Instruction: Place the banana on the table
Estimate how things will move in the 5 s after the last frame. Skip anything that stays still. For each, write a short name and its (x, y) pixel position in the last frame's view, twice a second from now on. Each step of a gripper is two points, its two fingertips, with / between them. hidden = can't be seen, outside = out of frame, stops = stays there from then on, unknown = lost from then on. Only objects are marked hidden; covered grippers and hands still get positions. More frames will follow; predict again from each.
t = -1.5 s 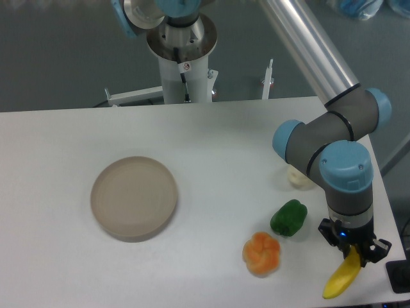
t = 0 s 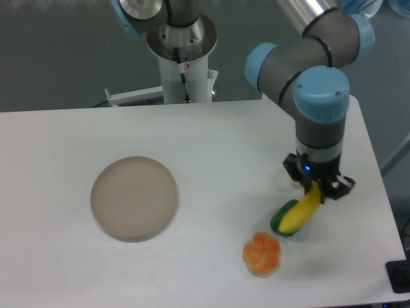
yellow banana: (312, 198) (267, 166) (245, 168) (235, 179) (231, 185) (230, 187) stops
gripper: (318, 193)/(308, 189) (263, 157)/(256, 153) (249, 173)/(241, 170) (241, 179)/(233, 177) (236, 186)/(229, 183) (236, 189)/(229, 185) (236, 189)/(229, 186) (236, 190)/(229, 186) (237, 190)/(228, 186) (238, 191)/(227, 186) (241, 192)/(224, 184)

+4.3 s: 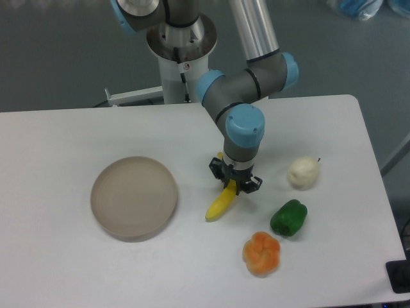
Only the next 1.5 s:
gripper: (237, 191)/(227, 186) (238, 191)/(226, 185) (251, 196)/(224, 184) (295, 211)/(259, 198)

